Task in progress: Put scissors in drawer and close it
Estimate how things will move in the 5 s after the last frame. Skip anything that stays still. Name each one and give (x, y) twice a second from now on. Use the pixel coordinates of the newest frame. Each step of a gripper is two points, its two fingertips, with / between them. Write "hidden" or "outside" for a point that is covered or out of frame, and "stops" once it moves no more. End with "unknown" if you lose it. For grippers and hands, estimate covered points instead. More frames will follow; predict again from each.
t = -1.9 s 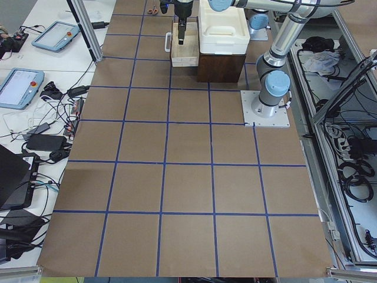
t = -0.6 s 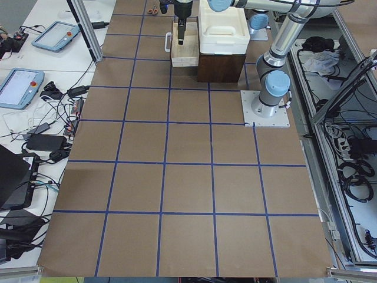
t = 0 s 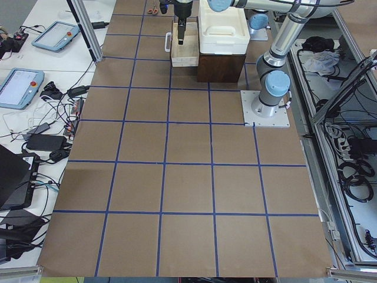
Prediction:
robot's right gripper: outside outside outside outside outside outside outside outside outside stops

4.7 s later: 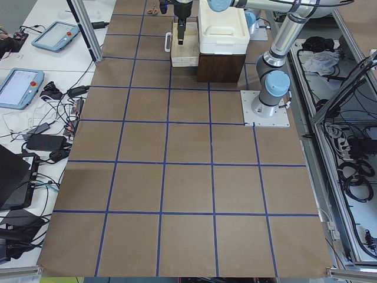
robot's right gripper: (164, 0)/outside (162, 0)/outside (162, 5)/(151, 3) (161, 5)/(150, 4) (160, 6)/(150, 5) (161, 8)/(151, 7) (158, 9)/(153, 9) (156, 5)/(151, 5) outside outside (163, 5)/(157, 5)

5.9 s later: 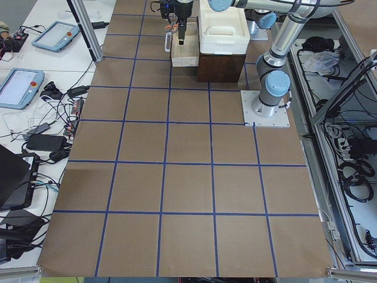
orange-handled scissors: (172, 27) (177, 32) (182, 38) (183, 40) (183, 42) (184, 44) stops
robot's left gripper: (181, 45)/(182, 33) (181, 45)/(182, 33) (181, 45)/(182, 33) (181, 45)/(182, 33) (181, 45)/(182, 33) (181, 45)/(182, 33) (181, 45)/(182, 33) (178, 46)/(178, 34) (166, 45)/(166, 33) (155, 47)/(157, 36) (150, 52)/(153, 41)
robot's right gripper: (176, 25)/(170, 24) (183, 33)/(177, 33) (187, 37)/(181, 37) (189, 39)/(183, 39) (189, 41)/(184, 41) (189, 40)/(183, 41) (188, 33)/(174, 30) (176, 18)/(167, 11) (168, 10)/(165, 2) (167, 0)/outside outside

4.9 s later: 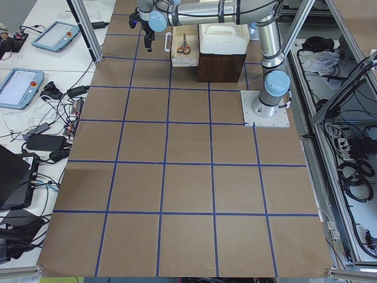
orange-handled scissors: (184, 47) (184, 47) (184, 47) (184, 47) (184, 47) (185, 47) (187, 47) (189, 47) (192, 47) (196, 47) (199, 47)
wooden drawer with white handle: (184, 44) (184, 44) (184, 44) (184, 44) (185, 44) (186, 44) (188, 44) (190, 44) (193, 44) (197, 44) (200, 44)
robot's left gripper: (150, 51)/(153, 41) (149, 53)/(152, 43) (154, 55)/(157, 45) (157, 56)/(161, 46) (161, 55)/(164, 45) (163, 55)/(166, 45) (164, 55)/(167, 44) (167, 53)/(170, 43) (172, 54)/(175, 44) (175, 54)/(178, 44) (178, 55)/(180, 44)

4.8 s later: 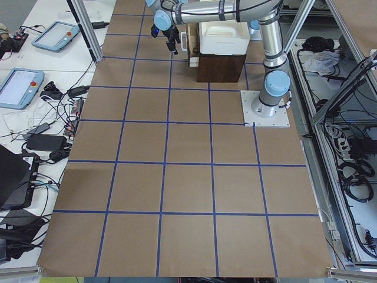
wooden drawer with white handle: (200, 44) (201, 44) (202, 44) (202, 44) (202, 44) (203, 44) (204, 44) (206, 44) (208, 44) stops
robot's left gripper: (177, 54)/(179, 44) (179, 55)/(182, 45) (175, 56)/(178, 45) (174, 55)/(176, 45) (178, 55)/(179, 45) (181, 54)/(182, 44) (183, 54)/(184, 44) (186, 54)/(187, 44) (188, 55)/(189, 45) stops

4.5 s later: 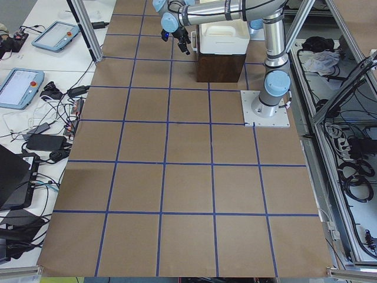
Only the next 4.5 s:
robot's left gripper: (189, 55)/(190, 44) (190, 54)/(191, 44) (189, 54)/(189, 44) (182, 52)/(182, 41) (175, 48)/(176, 38) (172, 43)/(172, 32) (171, 40)/(171, 28) (172, 40)/(172, 28) (175, 41)/(175, 29) (175, 42)/(175, 30)

